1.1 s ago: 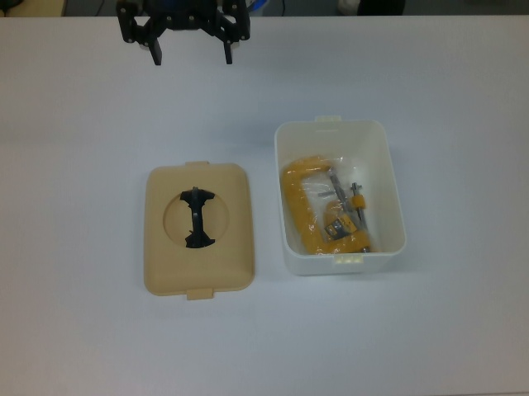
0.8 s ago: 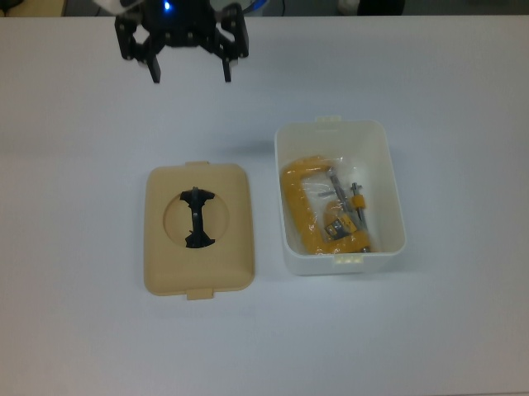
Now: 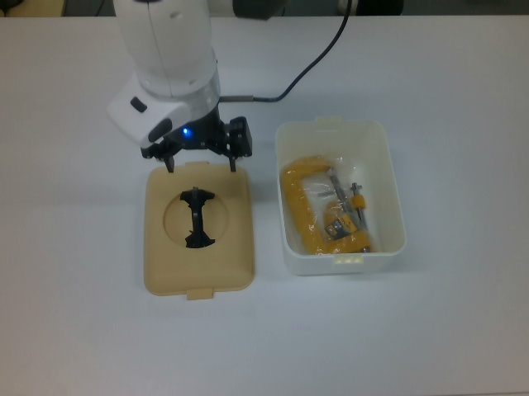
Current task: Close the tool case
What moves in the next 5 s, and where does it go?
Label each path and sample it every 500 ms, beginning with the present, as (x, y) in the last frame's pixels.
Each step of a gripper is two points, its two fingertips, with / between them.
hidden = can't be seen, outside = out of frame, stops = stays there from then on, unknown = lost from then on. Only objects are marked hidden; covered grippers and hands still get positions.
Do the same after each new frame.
tan lid with black handle: (198, 229) (198, 229) (198, 229) (198, 229) (194, 228) (185, 200) (195, 169) (242, 169) (294, 165) (319, 162) (332, 167)
gripper: (175, 169)/(232, 168) (172, 197)/(225, 199) (172, 204)/(224, 207) (181, 210)/(216, 212) (193, 212)/(199, 212) (179, 174)/(185, 174) (182, 144)/(190, 144) (241, 144)/(249, 144) (293, 139)/(300, 139) (322, 135)/(329, 135) (332, 144)/(338, 144)

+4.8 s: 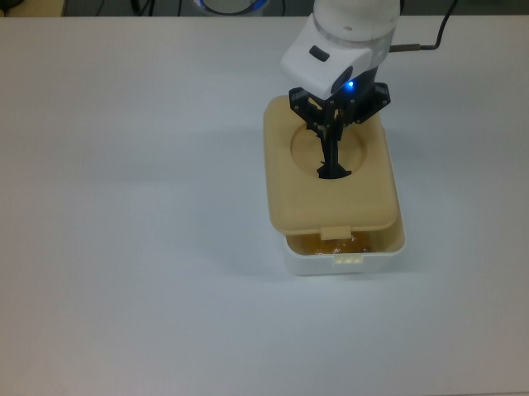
tan lid with black handle: (330, 162) (334, 174) (337, 180) stops
gripper: (329, 137)/(336, 137) (335, 150)/(342, 150) (337, 158)/(346, 158) (325, 155)/(366, 156) (302, 117)/(363, 117) (216, 56)/(282, 56) (162, 25)/(230, 26) (141, 24)/(209, 26) (132, 26)/(199, 28) (129, 27)/(196, 29) unknown

